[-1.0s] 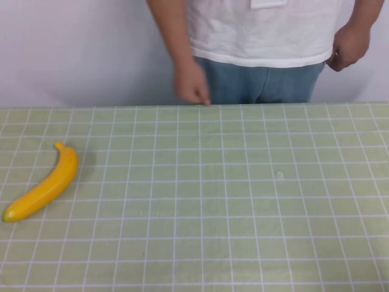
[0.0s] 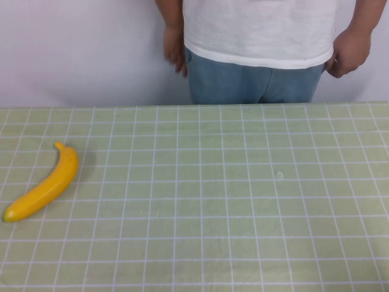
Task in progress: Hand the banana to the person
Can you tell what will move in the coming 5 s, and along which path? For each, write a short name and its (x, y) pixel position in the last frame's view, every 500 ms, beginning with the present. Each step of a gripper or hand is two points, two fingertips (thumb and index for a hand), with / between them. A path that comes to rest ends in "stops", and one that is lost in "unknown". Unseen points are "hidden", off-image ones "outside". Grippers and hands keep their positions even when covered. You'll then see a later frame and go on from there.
yellow banana: (48, 186) (48, 186) (48, 186) (48, 186) (48, 186) (48, 186) (48, 186) (48, 186) (46, 185) (46, 185) (63, 177)
hand on the left: (185, 77)/(179, 72) (181, 92)/(172, 90) (194, 102)/(191, 103) (200, 96)/(197, 103) (200, 96)/(198, 103) (200, 96)/(197, 103) (213, 91)/(208, 103) (243, 89)/(243, 123) (174, 160)/(221, 212) (177, 154)/(226, 203) (180, 149)/(227, 199)
hand on the right: (326, 67)/(334, 75) (323, 66)/(330, 73) (329, 67)/(337, 75) (328, 67)/(336, 75) (331, 66)/(339, 73) (329, 66)/(337, 73) (332, 65)/(339, 73) (334, 63)/(342, 70) (338, 56)/(346, 63) stops
robot's left gripper: outside outside outside outside outside outside (11, 179)/(27, 184) (27, 194)/(51, 203) (31, 197)/(42, 202) (27, 197)/(46, 206) (30, 200)/(49, 209)

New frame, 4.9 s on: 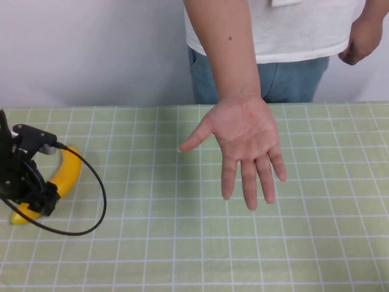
yellow banana: (52, 187) (104, 136) (155, 84) (212, 76) (245, 126) (233, 146) (230, 135) (230, 133) (231, 136) stops
hand on the left: (179, 150)/(226, 199) (181, 148)/(229, 197) (183, 147)/(232, 196) (187, 146)/(236, 194) (202, 139)/(238, 189) (234, 134)/(241, 167) (255, 132)/(249, 139) (260, 132)/(252, 137) (257, 136)/(252, 142) (255, 136)/(250, 144) (254, 136)/(250, 146)
robot's left gripper: (29, 199)/(50, 210) (32, 189)/(44, 198) (82, 92)/(90, 108) (198, 89)/(200, 111) (204, 147)/(205, 167) (191, 152)/(194, 174) (183, 78)/(200, 125) (117, 71)/(118, 72) (71, 156)/(71, 156) (13, 62)/(13, 62) outside

